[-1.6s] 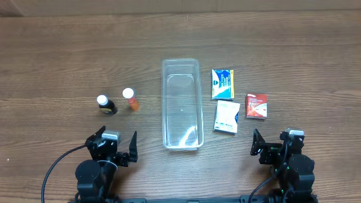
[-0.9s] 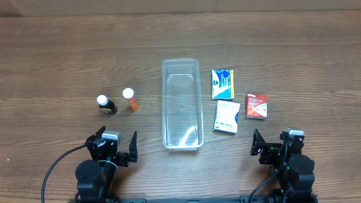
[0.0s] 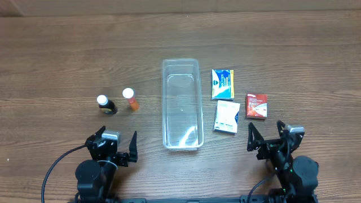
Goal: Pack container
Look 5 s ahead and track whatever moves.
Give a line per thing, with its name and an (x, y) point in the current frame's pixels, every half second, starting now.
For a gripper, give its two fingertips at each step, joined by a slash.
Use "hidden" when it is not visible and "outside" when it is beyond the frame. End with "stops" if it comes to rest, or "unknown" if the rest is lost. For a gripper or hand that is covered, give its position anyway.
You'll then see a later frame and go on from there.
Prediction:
blue and yellow box: (223, 85) (223, 85) (223, 85) (223, 85) (223, 85) (220, 79) (208, 68) (181, 86) stops
robot's right gripper: (251, 125)/(278, 123) (255, 108)/(281, 106) (237, 77)/(263, 84) (219, 75)/(244, 79) (211, 83)/(235, 85) (218, 84)/(237, 85) (197, 68)/(218, 67) (172, 88)/(190, 88) (171, 85)/(195, 82) (201, 80)/(231, 82) (222, 107)/(247, 115)

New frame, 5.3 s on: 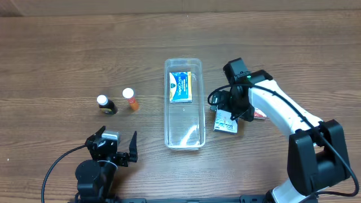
white box: (227, 117) (225, 115) (219, 105) (194, 106) (182, 112) (184, 114) stops
robot's right gripper: (215, 110)/(240, 116) (217, 116)/(238, 122) (220, 96)/(240, 100) (175, 108)/(195, 105) (175, 111)/(195, 109) (171, 115)/(193, 112) (173, 115)/(195, 113) (217, 71)/(247, 77) (250, 90)/(276, 97) (245, 102)/(269, 109) (248, 106)/(265, 113)

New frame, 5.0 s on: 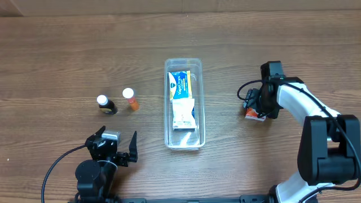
red box: (257, 108) (227, 81) (193, 84) (183, 84) (179, 82) stops
robot's left gripper: (105, 128)/(135, 132) (105, 128)/(135, 132) (105, 128)/(135, 132) (105, 128)/(135, 132) (105, 128)/(135, 132) (105, 128)/(135, 132) (106, 128)/(136, 132) (74, 116)/(108, 108) (74, 94)/(105, 82) (91, 108)/(113, 98) (96, 106)/(109, 101)
robot's right gripper: (248, 106)/(265, 113) (214, 79)/(234, 80) (179, 87)/(198, 86) (173, 81)/(192, 81) (170, 82)/(193, 79) (250, 48)/(278, 61) (291, 56)/(312, 79) stops

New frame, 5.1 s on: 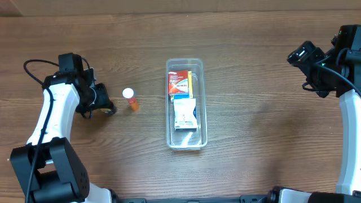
dark bottle with white cap: (107, 105) (107, 89) hidden hidden hidden hidden (199, 138) stops
robot's left gripper: (97, 105)/(108, 101) (97, 96)/(103, 94) (133, 68)/(141, 68) (193, 121)/(200, 123) (195, 133)/(201, 135) (191, 131)/(206, 137) (178, 106)/(205, 116) (111, 91)/(140, 89) (115, 100)/(139, 99) (118, 94)/(138, 95) (125, 97)/(132, 97)

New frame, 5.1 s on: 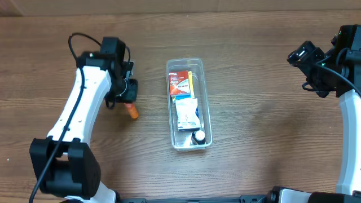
orange tube with white cap: (130, 105) (156, 103) (187, 126) (186, 134) (186, 140) (185, 141) (183, 139) stops
robot's left gripper: (125, 100)/(132, 100) (161, 90)/(169, 92) (186, 118)/(192, 121) (186, 130)/(192, 132) (176, 119)/(203, 132) (111, 83)/(147, 85) (41, 138)/(88, 131) (63, 141)/(106, 138) (82, 115)/(117, 113) (102, 129)/(131, 130) (103, 129)/(132, 129)

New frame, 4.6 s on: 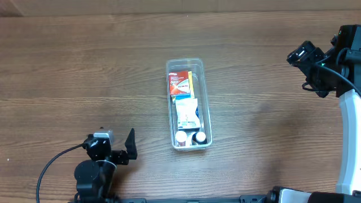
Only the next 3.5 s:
robot's right gripper: (290, 56)/(311, 79) (290, 56)/(311, 79) (291, 58)/(313, 81) (277, 81)/(308, 88) (263, 125)/(292, 129) (261, 127)/(289, 130) stops

